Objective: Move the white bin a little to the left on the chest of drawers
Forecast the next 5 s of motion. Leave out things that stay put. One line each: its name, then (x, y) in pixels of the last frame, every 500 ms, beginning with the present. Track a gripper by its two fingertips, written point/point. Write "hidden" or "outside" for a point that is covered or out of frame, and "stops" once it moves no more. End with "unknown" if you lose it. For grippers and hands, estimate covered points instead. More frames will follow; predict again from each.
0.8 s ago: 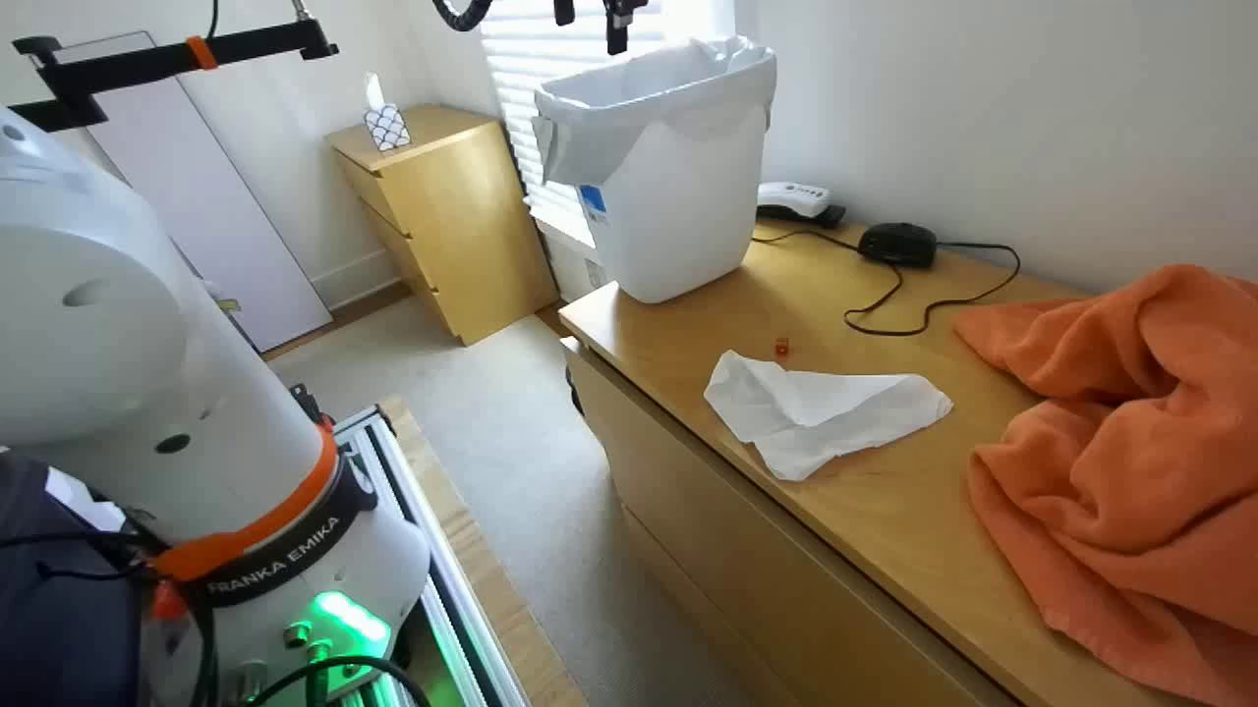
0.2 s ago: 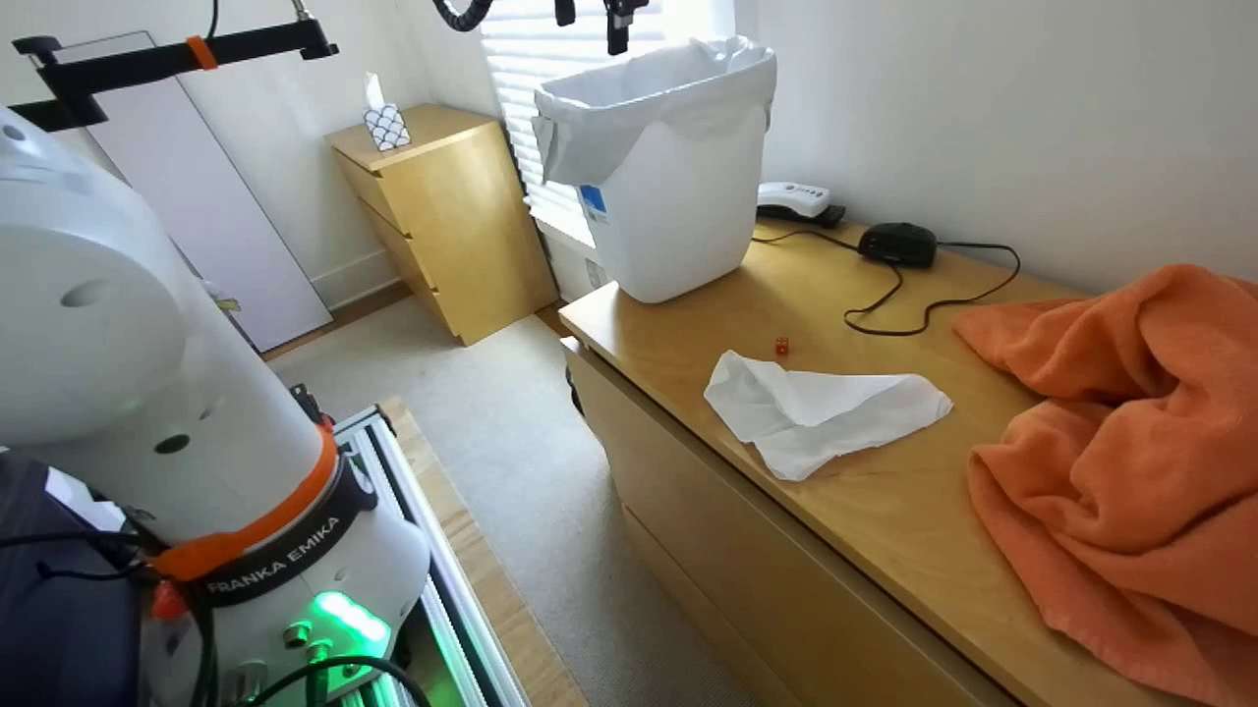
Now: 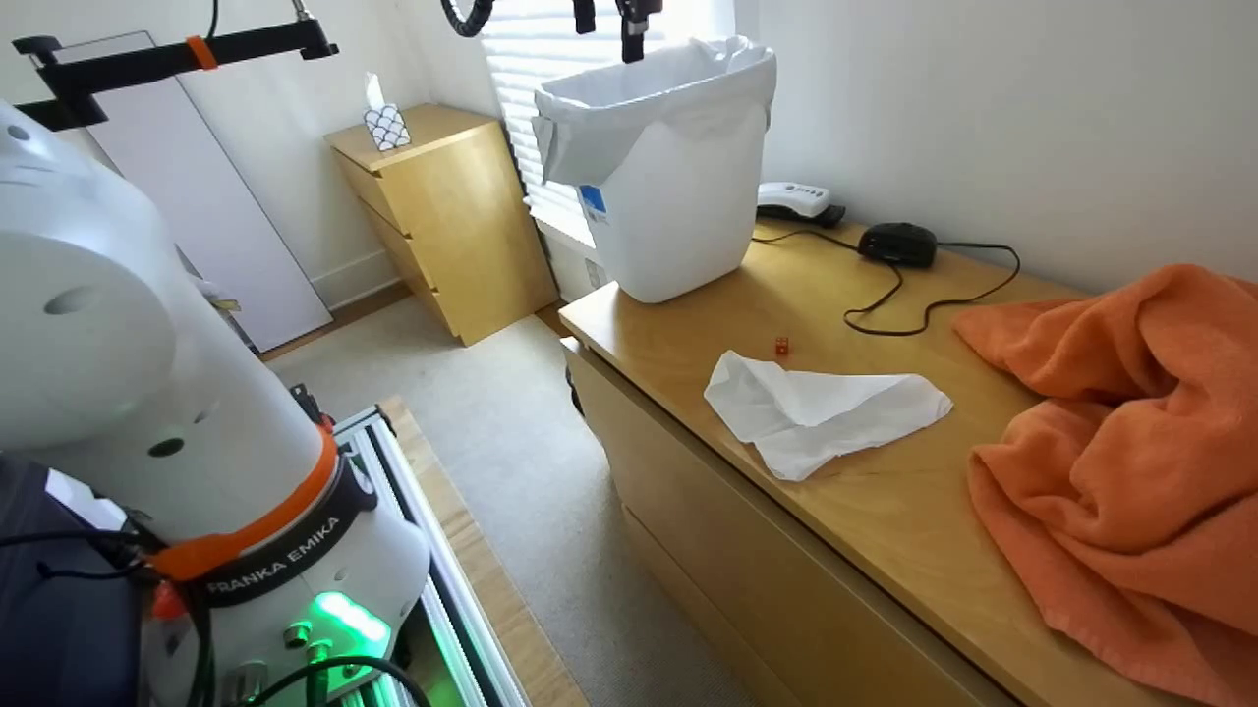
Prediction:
white bin with plastic liner: (662, 165) (662, 165) (662, 165) (671, 164) (679, 164) (695, 159) (738, 150) (763, 158) (769, 165) stops
gripper: (633, 59)/(588, 34) (663, 75)/(623, 49) (683, 109)/(645, 82) (678, 128)/(662, 115) (675, 118)/(674, 117) (682, 106)/(681, 105) (696, 97)/(696, 95) (693, 112)/(694, 110) (679, 98)/(681, 96) (675, 109)/(677, 107) (667, 121)/(677, 114)

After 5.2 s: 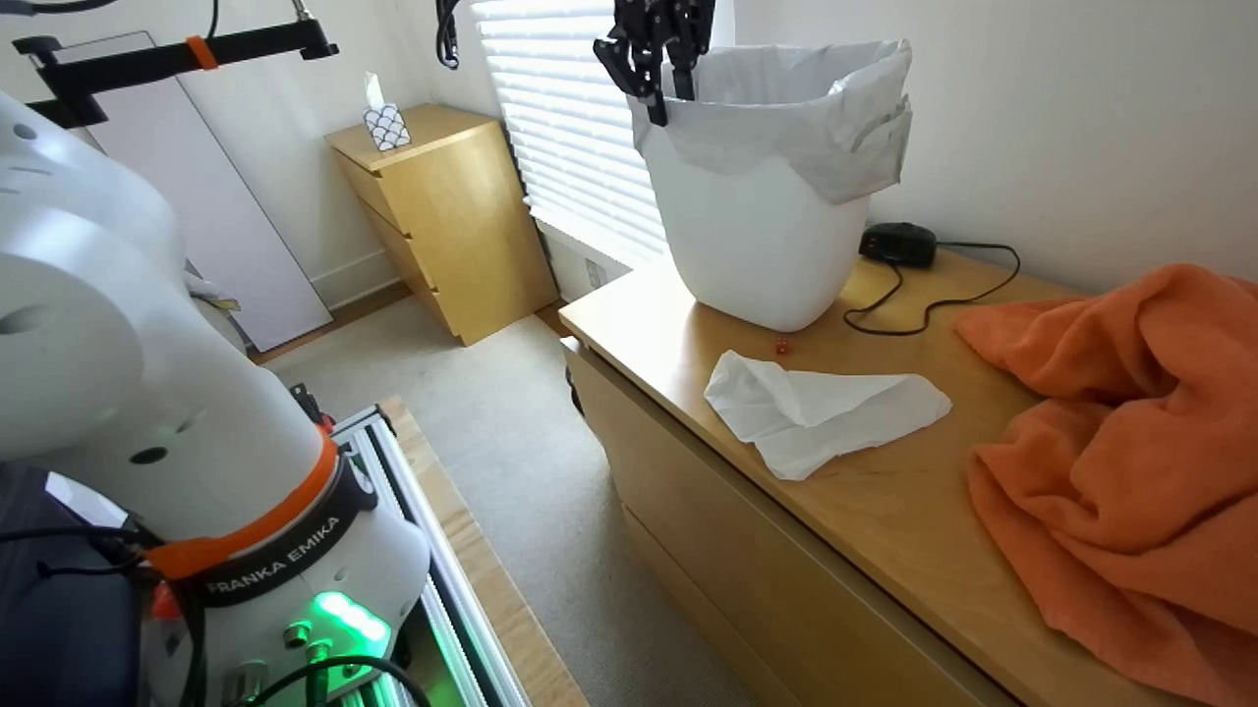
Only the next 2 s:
gripper: (661, 122)/(685, 105) (651, 72)/(706, 25) outside outside outside

